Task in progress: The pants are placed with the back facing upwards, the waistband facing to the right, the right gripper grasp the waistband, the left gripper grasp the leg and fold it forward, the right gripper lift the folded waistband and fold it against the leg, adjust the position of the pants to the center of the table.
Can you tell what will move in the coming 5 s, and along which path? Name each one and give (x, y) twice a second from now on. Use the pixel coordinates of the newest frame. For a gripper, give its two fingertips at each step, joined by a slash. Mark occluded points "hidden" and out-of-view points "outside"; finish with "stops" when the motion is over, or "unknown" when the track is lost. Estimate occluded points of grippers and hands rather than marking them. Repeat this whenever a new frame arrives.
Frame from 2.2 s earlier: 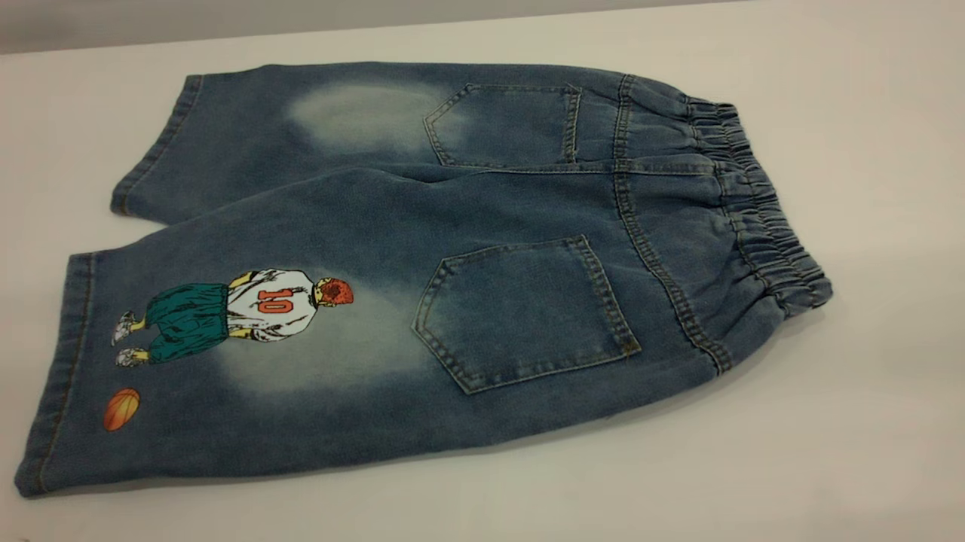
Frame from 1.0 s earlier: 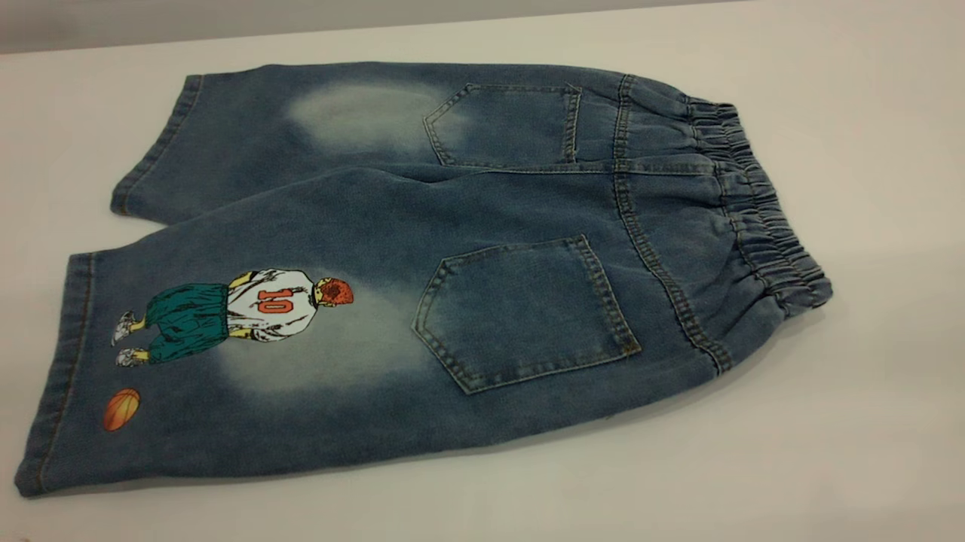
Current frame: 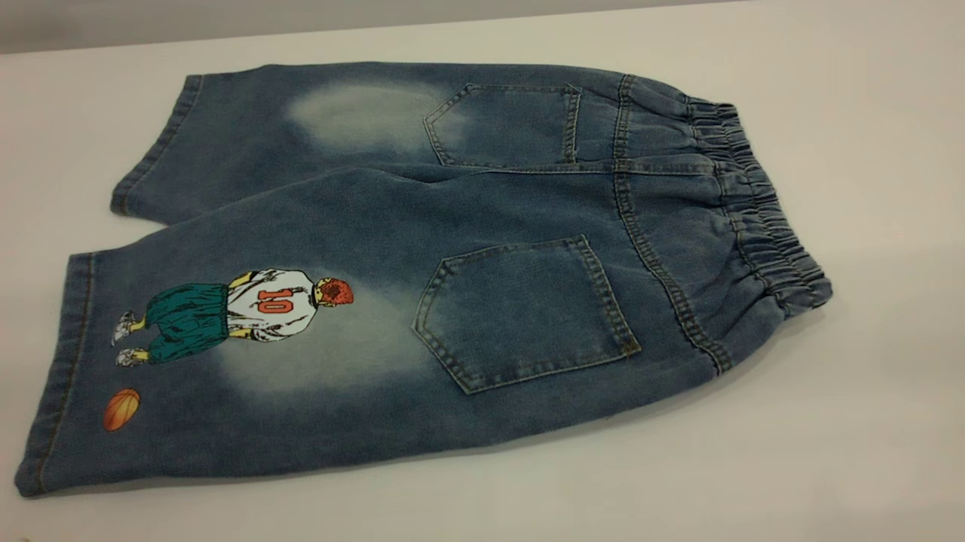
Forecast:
robot's left gripper: outside outside outside (80, 139)/(105, 166) (145, 210)/(170, 243) (145, 215)/(170, 247) (150, 214)/(176, 246) (149, 217)/(175, 249) (148, 222)/(173, 254) (89, 353)/(103, 398) (17, 433)/(17, 493)
robot's right gripper: outside outside outside (942, 155)/outside (806, 280)/(848, 298) (755, 286)/(790, 307) (759, 294)/(810, 319) (745, 280)/(794, 305) (730, 298)/(773, 323) (763, 322)/(770, 326) (748, 310)/(751, 312)

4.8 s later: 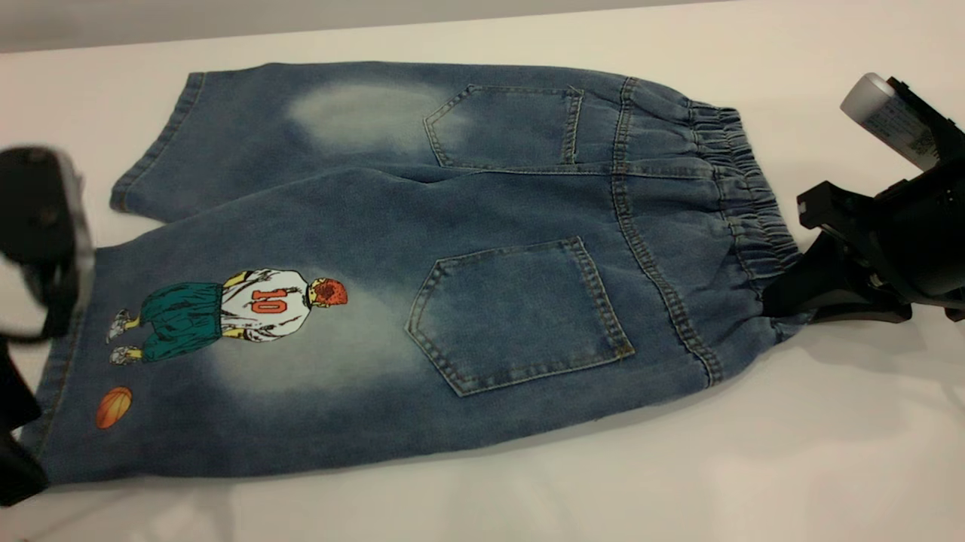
blue denim pants: (412, 269) (407, 269) (404, 269) (404, 269) (403, 269) (402, 269) (401, 269) (386, 272) (406, 279) (408, 252) (394, 210)
robot's left gripper: (22, 433)/(25, 488) (1, 446)/(2, 507) outside (18, 459)/(16, 516) (36, 443)/(35, 498) (40, 432)/(37, 484) (40, 457)/(38, 479) outside outside outside outside
robot's right gripper: (761, 319)/(764, 320) (741, 304)/(743, 306) (738, 301)/(740, 303) (737, 300)/(740, 302) (737, 300)/(740, 302) (738, 300)/(740, 302) (734, 297)/(736, 300) (728, 321)/(731, 323) (780, 343)/(782, 345) (750, 277)/(752, 280) (719, 180)/(721, 184)

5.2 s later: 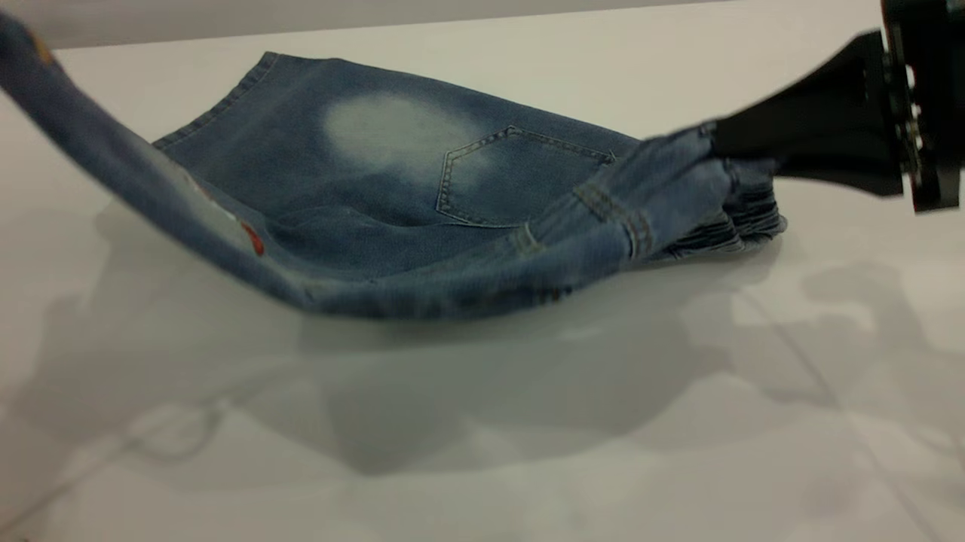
blue denim pants: (389, 196) (402, 176) (416, 155) (416, 151) (416, 155) (416, 159) (418, 163) (423, 172) stops
robot's left gripper: (3, 42)/(6, 47) (95, 4)/(97, 8) outside (153, 0)/(155, 4) (181, 24)/(183, 28) (191, 32)/(193, 36) (195, 39)/(197, 43) (208, 42)/(221, 66) (187, 4)/(214, 54) outside/(219, 1) outside
robot's right gripper: (714, 143)/(716, 146) (742, 125)/(744, 128) (773, 151)/(776, 154) (767, 147)/(770, 150) (760, 143)/(765, 148) (753, 133)/(777, 160) (750, 129)/(779, 163) (750, 129)/(779, 164) (767, 175)/(800, 207) (712, 224)/(740, 254) (718, 220)/(747, 245)

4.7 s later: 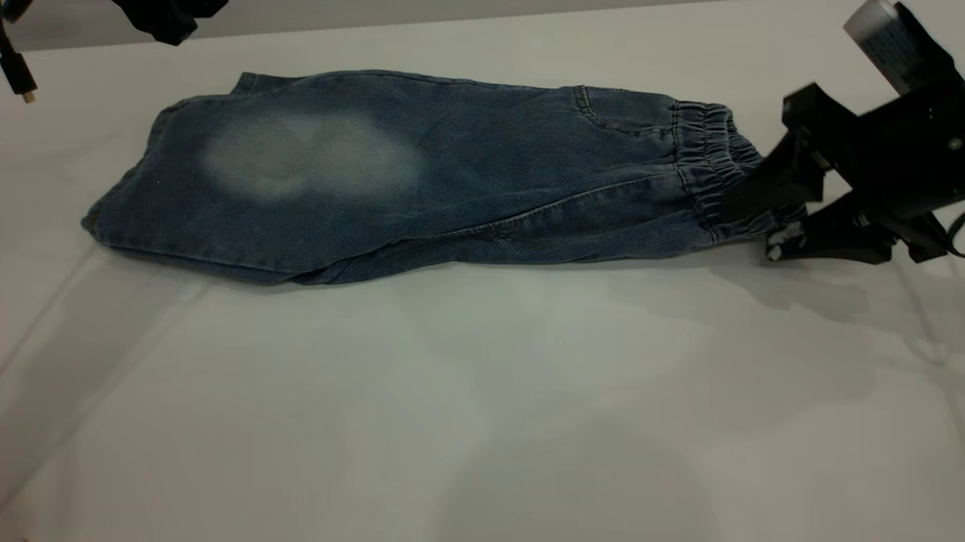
robot's left gripper: outside outside outside outside outside outside outside outside outside outside outside/(373, 29)
robot's right gripper: (720, 221)/(749, 247) (709, 212)/(742, 243) (696, 225)/(747, 279) (686, 231)/(733, 285) (772, 183)/(805, 244) (764, 160)/(791, 222) (739, 182)/(764, 242) (720, 158)/(745, 217) (705, 160)/(735, 215) (714, 162)/(738, 205) (721, 178)/(726, 186)

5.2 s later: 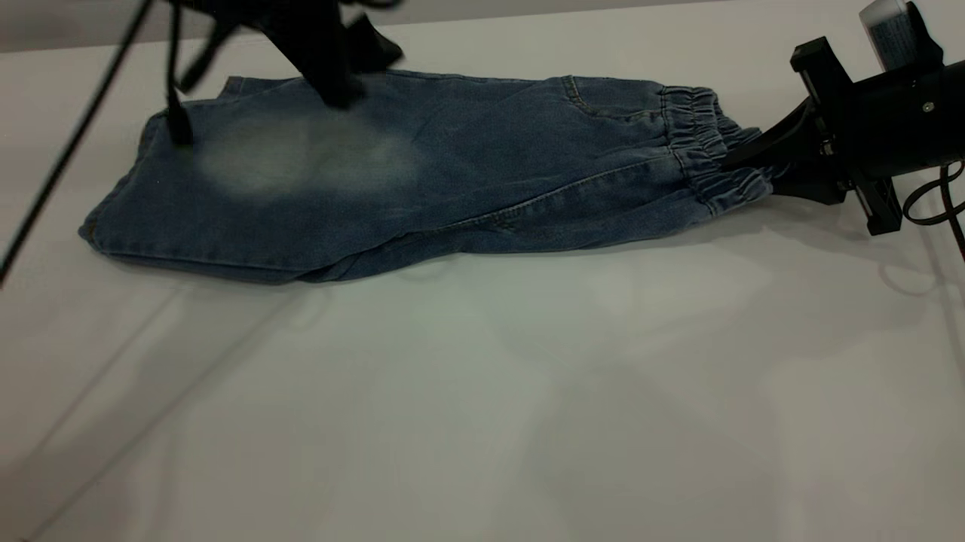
blue denim pants: (418, 170) (410, 162) (421, 163) (433, 176) (431, 177) (423, 182) (426, 181) (427, 181) (417, 183) (401, 188) (384, 193)
robot's left gripper: (384, 15)/(407, 65) (459, 120)/(475, 161) (528, 150)/(546, 189) (536, 164)/(555, 202) (435, 124)/(456, 160) (439, 156)/(459, 191) (494, 151)/(514, 187) (489, 135)/(510, 172) outside/(387, 35) outside outside
robot's right gripper: (720, 176)/(725, 185) (701, 125)/(704, 135) (706, 3)/(707, 14) outside outside outside outside outside outside outside outside

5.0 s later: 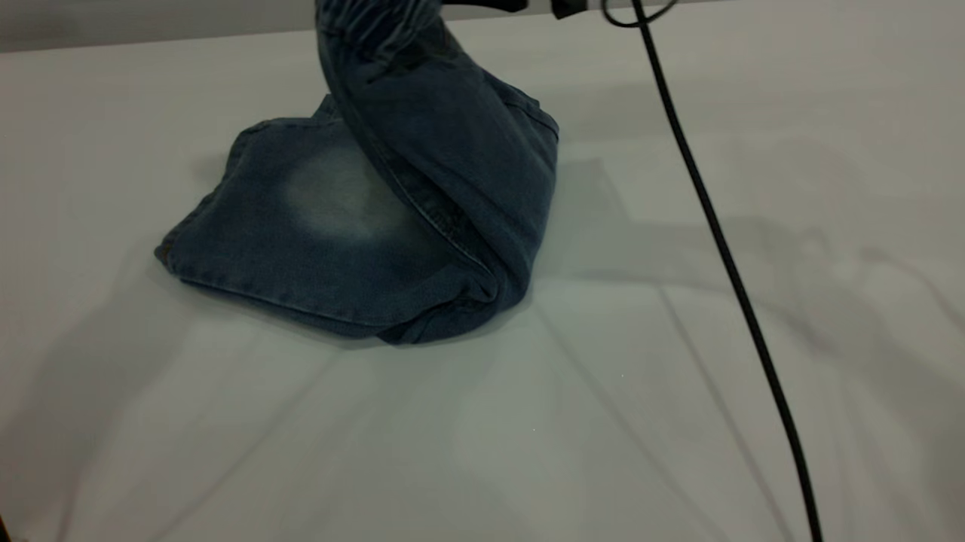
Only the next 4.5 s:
blue denim pants: (384, 193) (379, 200) (373, 206) (360, 212) (359, 212) (359, 212) (359, 212) (358, 213) (364, 217) (383, 228)
robot's right gripper: outside (327, 38)/(337, 42) (286, 84)/(297, 88) (218, 82)/(270, 102) (134, 15)/(205, 51) (200, 129)/(277, 136) (288, 146)/(350, 142) (286, 192)/(343, 186) (295, 204)/(352, 202) (343, 256)/(398, 244)

